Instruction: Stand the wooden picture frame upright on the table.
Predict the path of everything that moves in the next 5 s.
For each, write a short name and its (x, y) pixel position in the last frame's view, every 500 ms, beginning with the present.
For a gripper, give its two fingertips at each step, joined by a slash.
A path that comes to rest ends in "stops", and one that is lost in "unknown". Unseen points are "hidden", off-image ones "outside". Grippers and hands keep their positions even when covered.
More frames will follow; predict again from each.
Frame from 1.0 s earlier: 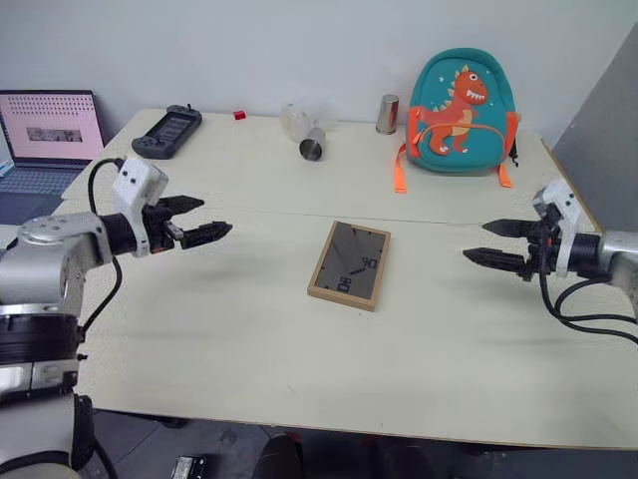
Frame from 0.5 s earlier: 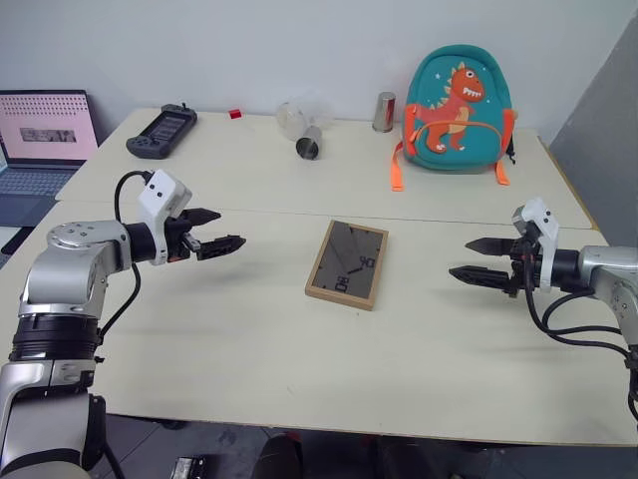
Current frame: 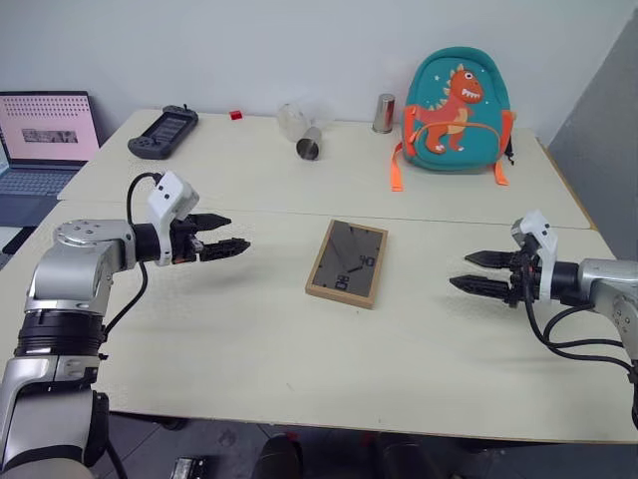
wooden picture frame: (348, 263) (348, 263) (349, 265) (352, 273) (359, 295) (362, 299) (362, 299) (339, 297) (335, 286) (341, 271) (346, 256)
left gripper: (231, 221)/(250, 243) (263, 231)/(265, 237) (298, 255)/(299, 258) (318, 272)/(318, 275) (316, 290)/(316, 295) (291, 289)/(292, 299) (311, 301)/(300, 312) (329, 302)/(315, 312) (332, 291)/(324, 297) (331, 273)/(325, 278) (334, 255)/(328, 260)
right gripper: (465, 257)/(450, 280) (440, 262)/(439, 265) (399, 271)/(399, 274) (386, 275)/(386, 278) (400, 295)/(400, 298) (417, 287)/(417, 290) (410, 296)/(410, 299) (376, 301)/(376, 304) (373, 283)/(371, 289) (385, 249)/(379, 259) (364, 227)/(352, 242)

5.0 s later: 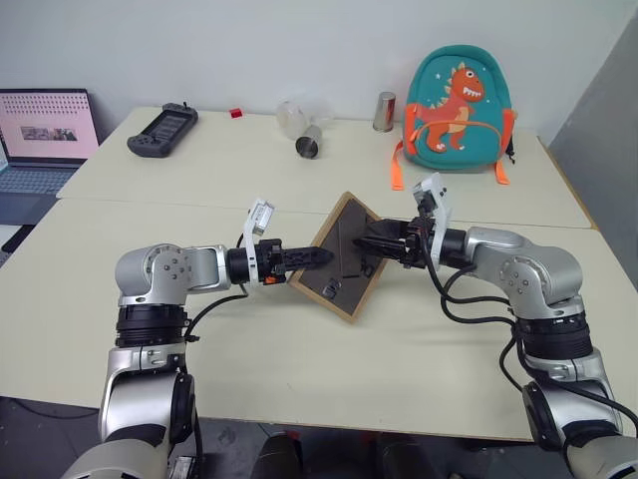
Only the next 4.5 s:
wooden picture frame: (346, 256) (344, 251) (346, 257) (343, 259) (344, 261) (345, 264) (347, 260) (351, 215) stops
left gripper: (334, 255)/(328, 260) (332, 250)/(326, 255) (332, 248)/(327, 253) (329, 248)/(324, 253) (330, 248)/(325, 254) (331, 251)/(326, 257) (323, 249)/(317, 265) (277, 241)/(295, 261) (262, 243)/(291, 267) (270, 251)/(299, 277)
right gripper: (365, 227)/(353, 242) (352, 237)/(345, 244) (385, 244)/(377, 254) (424, 248)/(412, 276) (413, 248)/(405, 269) (387, 260)/(386, 257) (370, 258)/(372, 246) (365, 230)/(364, 229) (362, 230)/(359, 234) (361, 236)/(358, 239)

